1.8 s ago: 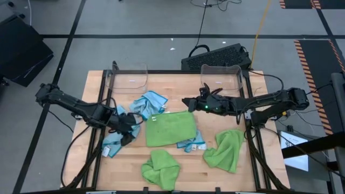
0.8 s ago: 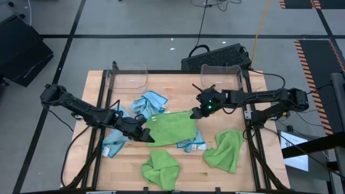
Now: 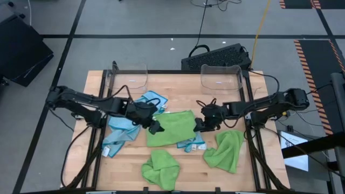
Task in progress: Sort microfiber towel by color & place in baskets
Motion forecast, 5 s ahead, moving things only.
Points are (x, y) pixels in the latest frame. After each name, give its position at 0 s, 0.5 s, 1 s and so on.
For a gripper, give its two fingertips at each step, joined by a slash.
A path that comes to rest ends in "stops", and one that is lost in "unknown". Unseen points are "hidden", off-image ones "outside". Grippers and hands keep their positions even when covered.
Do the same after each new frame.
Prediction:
robot's left gripper: (160, 127)/(165, 130) (176, 122)/(179, 129) (175, 119)/(179, 126) (174, 116)/(178, 124) (174, 116)/(178, 123) (174, 116)/(178, 123) (174, 116)/(178, 123) (174, 116)/(178, 123) (175, 112)/(178, 119) (177, 114)/(182, 120) (178, 118)/(181, 127)
robot's right gripper: (193, 131)/(200, 132) (192, 132)/(198, 134) (188, 135)/(193, 137) (188, 134)/(191, 135) (189, 135)/(192, 137) (190, 133)/(193, 135) (191, 133)/(193, 134) (189, 132)/(193, 135) (188, 132)/(189, 132) (187, 132)/(187, 132) (182, 125)/(182, 125)

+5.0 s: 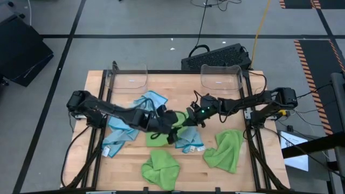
robot's left gripper: (178, 118)/(181, 127) (182, 124)/(186, 132) (180, 121)/(185, 127) (182, 126)/(182, 126) (182, 130)/(182, 130) (181, 131)/(181, 132) (179, 131)/(179, 131) (179, 130)/(179, 130) (179, 130)/(179, 130) (179, 130)/(179, 130) (175, 119)/(175, 119)
robot's right gripper: (182, 125)/(182, 125) (182, 124)/(182, 124) (181, 122)/(181, 122) (181, 122)/(181, 123) (184, 118)/(187, 120) (190, 122)/(187, 115) (193, 120)/(189, 111) (193, 122)/(189, 115) (191, 122)/(187, 116) (189, 119)/(188, 118) (188, 114)/(188, 114)

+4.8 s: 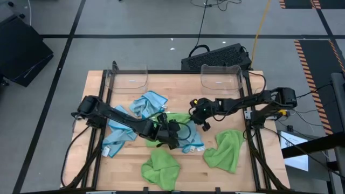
green microfiber towel: (167, 127) (172, 113) (177, 99) (182, 87) (184, 102) (181, 83) (181, 95) (182, 108) (182, 119) stops
robot's left gripper: (177, 128)/(177, 128) (174, 105)/(174, 105) (178, 87)/(178, 87) (178, 78)/(178, 78) (175, 95)/(175, 95) (178, 70)/(178, 70) (169, 91)/(169, 92) (167, 111)/(167, 111) (169, 128)/(169, 128) (170, 134)/(170, 134) (168, 126)/(168, 127)
robot's right gripper: (189, 118)/(189, 118) (187, 108)/(187, 108) (192, 97)/(192, 97) (199, 87)/(199, 87) (198, 96)/(198, 96) (195, 76)/(195, 76) (193, 93)/(193, 93) (193, 113)/(193, 113) (196, 125)/(196, 125) (197, 133)/(197, 133) (194, 123)/(194, 123)

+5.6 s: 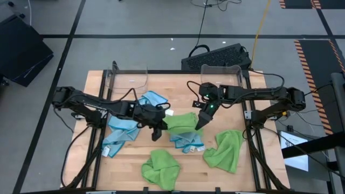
green microfiber towel: (182, 123) (182, 124) (182, 125) (182, 127) (182, 128) (182, 128) (182, 128) (182, 128) (180, 119) (177, 99) (175, 84)
robot's left gripper: (168, 129)/(168, 129) (167, 129)/(167, 129) (168, 130)/(168, 131) (169, 130)/(169, 130) (169, 129)/(169, 129) (169, 129)/(169, 129) (169, 129)/(169, 129) (169, 130)/(169, 130) (168, 114)/(168, 114) (168, 88)/(168, 88) (164, 70)/(164, 71)
robot's right gripper: (197, 131)/(197, 131) (197, 131)/(197, 131) (200, 137)/(200, 132) (195, 145)/(195, 139) (194, 151)/(193, 145) (191, 148)/(191, 142) (189, 147)/(189, 142) (191, 149)/(190, 149) (193, 124)/(193, 124) (192, 88)/(192, 88) (192, 68)/(192, 68)

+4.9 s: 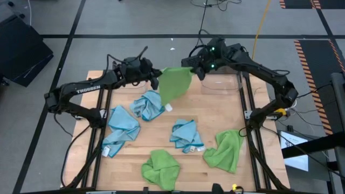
green microfiber towel: (174, 84) (179, 84) (179, 74) (179, 84) (180, 101) (180, 108) (179, 107) (178, 106) (180, 105) stops
robot's left gripper: (164, 72)/(164, 72) (168, 81)/(168, 81) (165, 60)/(165, 60) (165, 82)/(165, 82) (165, 104)/(165, 104) (167, 114)/(167, 114) (166, 102)/(166, 102) (165, 97)/(165, 97) (164, 94)/(165, 95) (168, 93)/(169, 95) (169, 86)/(171, 88)
robot's right gripper: (190, 71)/(190, 71) (198, 81)/(198, 81) (193, 60)/(193, 60) (197, 79)/(197, 79) (198, 110)/(198, 110) (202, 118)/(202, 118) (198, 106)/(198, 106) (196, 102)/(196, 102) stops

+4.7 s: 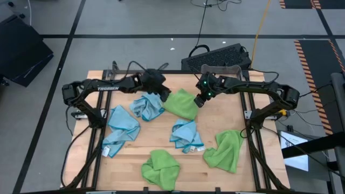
robot's left gripper: (169, 89)/(171, 92) (173, 78)/(175, 81) (177, 78)/(178, 86) (180, 83)/(181, 92) (179, 85)/(181, 93) (181, 83)/(183, 90) (184, 81)/(185, 87) (183, 87)/(182, 93) (182, 87)/(182, 92) stops

